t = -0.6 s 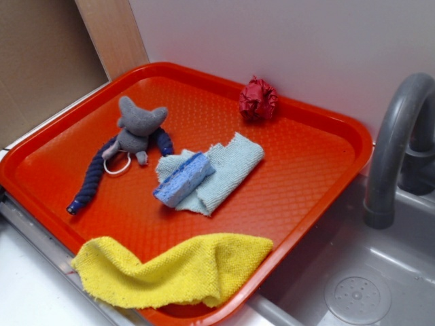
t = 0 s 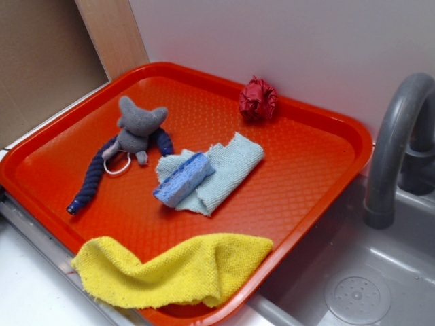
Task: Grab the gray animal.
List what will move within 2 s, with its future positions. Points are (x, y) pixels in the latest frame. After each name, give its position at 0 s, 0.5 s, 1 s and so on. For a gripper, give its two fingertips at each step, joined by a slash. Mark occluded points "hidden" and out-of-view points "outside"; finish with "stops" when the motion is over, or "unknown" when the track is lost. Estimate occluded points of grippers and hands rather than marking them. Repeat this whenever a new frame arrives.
robot's right gripper: outside (18, 49)/(43, 54) (93, 92)/(121, 103) (134, 127)/(159, 139) (138, 129)/(158, 139)

